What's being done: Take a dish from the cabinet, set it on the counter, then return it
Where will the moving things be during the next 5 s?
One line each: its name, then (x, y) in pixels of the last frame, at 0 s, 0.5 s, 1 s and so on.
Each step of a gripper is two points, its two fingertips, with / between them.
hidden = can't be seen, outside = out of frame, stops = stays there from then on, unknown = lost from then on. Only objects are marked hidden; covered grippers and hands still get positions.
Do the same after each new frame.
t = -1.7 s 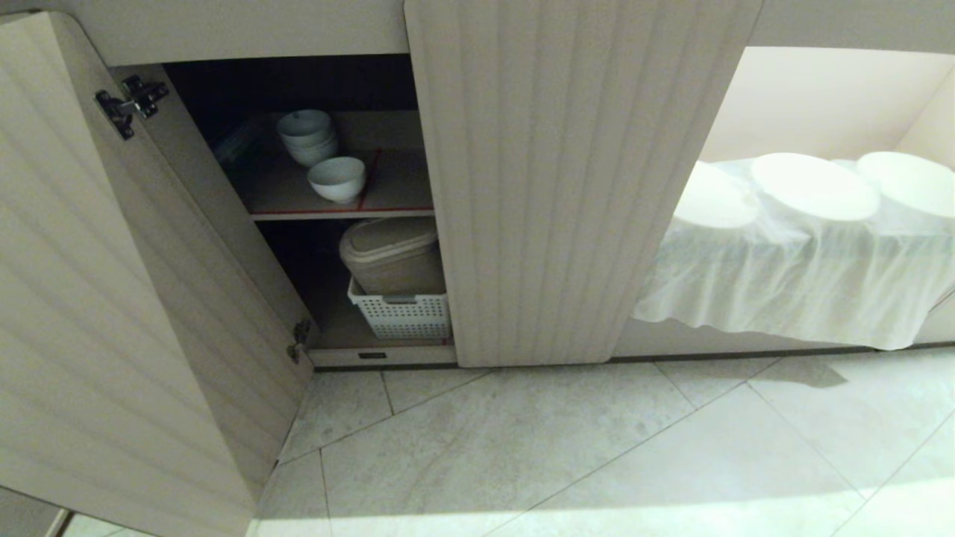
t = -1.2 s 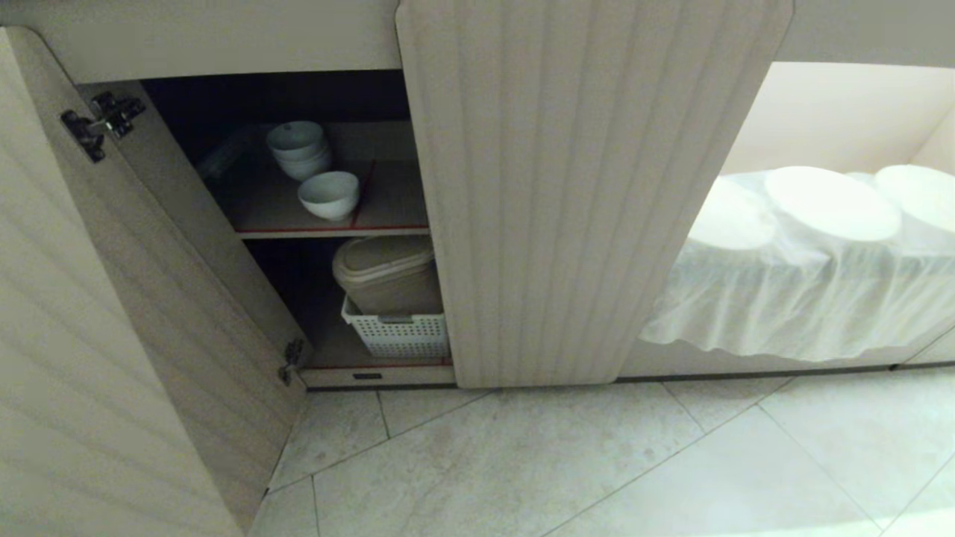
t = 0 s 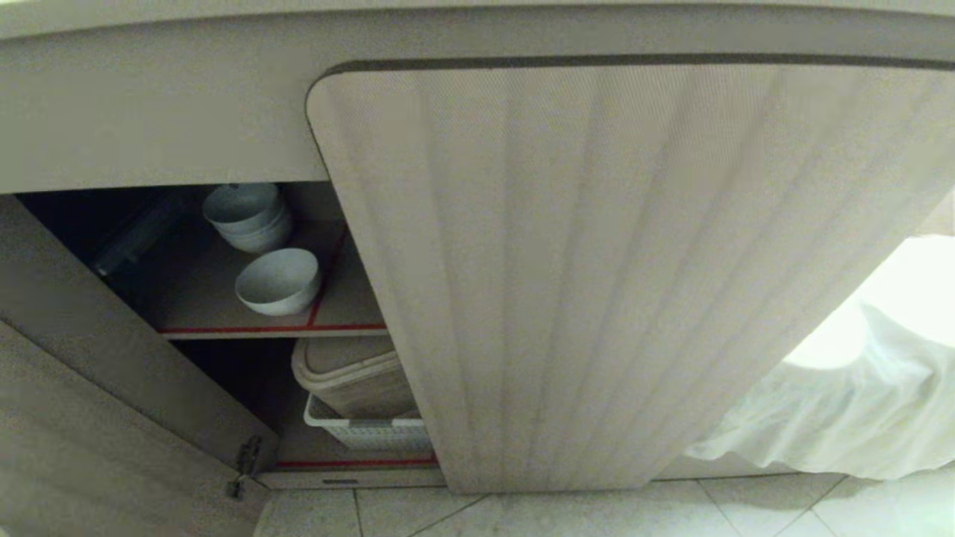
robot's left gripper: outside outside outside outside outside outside outside (132, 507)/(136, 507) (179, 460)/(181, 459) (204, 424)/(207, 422) (226, 386)/(228, 385)

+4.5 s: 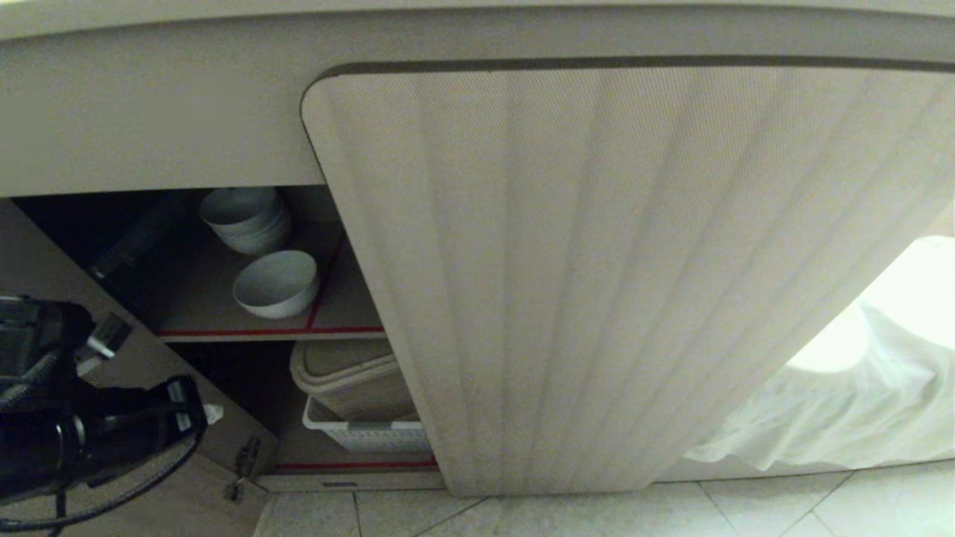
robot's left gripper: (206, 420)/(208, 419) (227, 387)/(229, 385) (232, 374)/(234, 373) (231, 363)/(233, 362) (227, 361)/(229, 360) (224, 358)/(226, 356) (222, 356)/(224, 354) (222, 356)/(224, 354) (221, 353)/(223, 352) (217, 354)/(229, 346) (198, 369)/(249, 336)

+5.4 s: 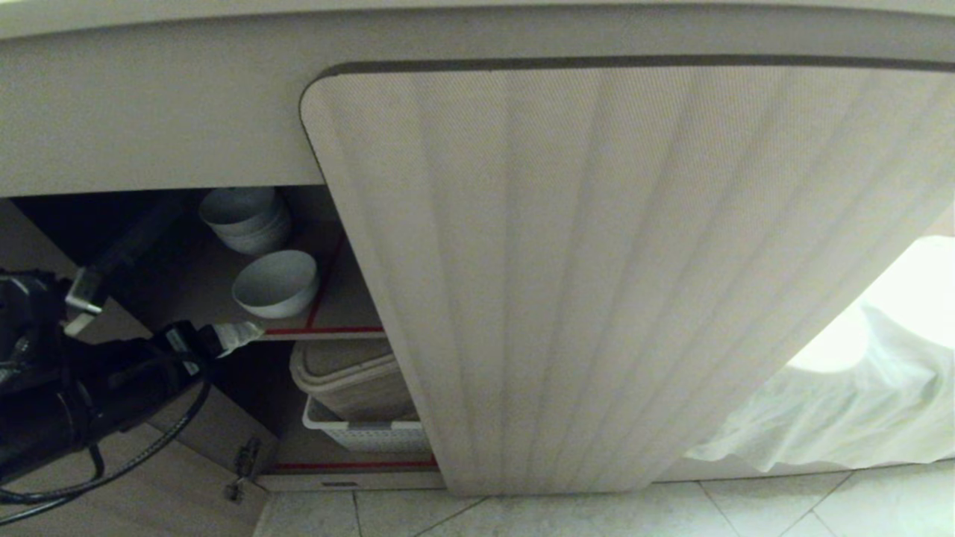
robot's left gripper: (194, 372)/(255, 329) (196, 361)/(261, 314) (202, 349)/(266, 300) (205, 341)/(269, 292) (200, 337)/(263, 288) (209, 336)/(271, 289) (215, 340)/(276, 294) (225, 334)/(282, 289) (235, 324)/(291, 282) (242, 318)/(296, 277) (246, 311)/(298, 271)

